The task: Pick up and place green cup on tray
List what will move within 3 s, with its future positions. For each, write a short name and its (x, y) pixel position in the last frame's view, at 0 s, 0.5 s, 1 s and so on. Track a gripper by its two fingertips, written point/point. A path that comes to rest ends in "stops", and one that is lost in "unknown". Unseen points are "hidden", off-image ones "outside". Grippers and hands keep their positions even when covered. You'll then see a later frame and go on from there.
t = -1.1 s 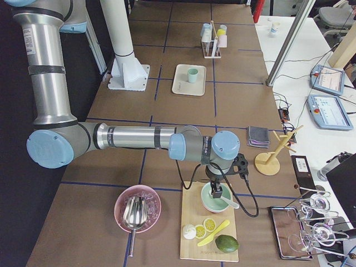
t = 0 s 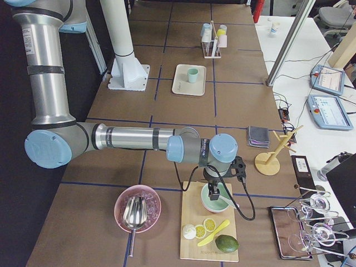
robot's right gripper: (208, 174)/(211, 195) (203, 180)/(204, 201) stops

